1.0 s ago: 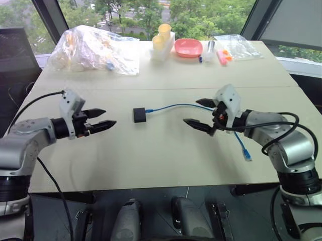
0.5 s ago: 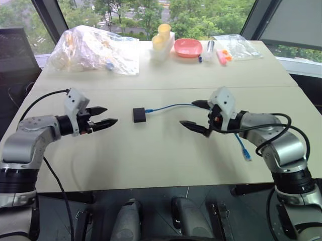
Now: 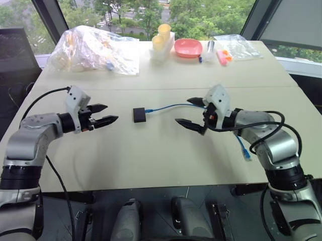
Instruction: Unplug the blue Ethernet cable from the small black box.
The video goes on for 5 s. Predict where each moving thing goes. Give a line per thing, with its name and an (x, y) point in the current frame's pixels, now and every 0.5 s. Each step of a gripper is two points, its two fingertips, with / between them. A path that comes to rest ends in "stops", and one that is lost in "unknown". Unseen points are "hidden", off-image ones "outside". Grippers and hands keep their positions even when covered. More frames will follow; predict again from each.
small black box: (139, 115) (134, 116) (131, 116) (129, 111) (130, 81) (131, 80) (126, 76) (126, 80) (126, 92) (130, 91) (131, 91)
blue Ethernet cable: (205, 108) (198, 106) (196, 107) (198, 107) (201, 97) (202, 96) (200, 96) (199, 98) (199, 100) (199, 101) (201, 102)
left gripper: (108, 106)/(119, 116) (108, 104)/(118, 116) (97, 114)/(109, 126) (90, 109)/(104, 120) (98, 81)/(109, 88) (127, 77)/(131, 83) (127, 78)/(130, 84) (126, 83)/(128, 88) (125, 96)/(128, 101) (129, 94)/(131, 100) (130, 94)/(132, 100)
right gripper: (187, 100)/(175, 119) (156, 91)/(146, 107) (149, 108)/(143, 121) (145, 108)/(145, 111) (147, 75)/(147, 77) (149, 73)/(149, 75) (149, 72)/(148, 77) (158, 73)/(154, 88) (151, 67)/(148, 76) (141, 83)/(139, 92) (141, 84)/(140, 89)

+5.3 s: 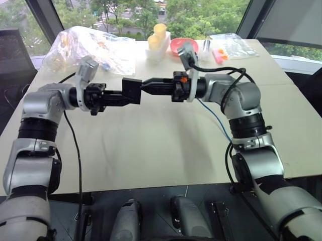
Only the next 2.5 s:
small black box: (132, 91) (131, 88) (131, 88) (123, 83) (138, 87) (151, 91)
blue Ethernet cable: (201, 103) (196, 109) (197, 107) (212, 109) (233, 122) (242, 129)
left gripper: (130, 94)/(133, 100) (130, 91)/(132, 98) (129, 91)/(132, 98) (122, 87)/(125, 94) (136, 91)/(140, 96) (149, 94)/(153, 99)
right gripper: (141, 84)/(140, 88) (143, 81)/(140, 91) (142, 81)/(141, 85) (159, 85)/(158, 87) (182, 96)/(180, 98) (196, 100)/(189, 101)

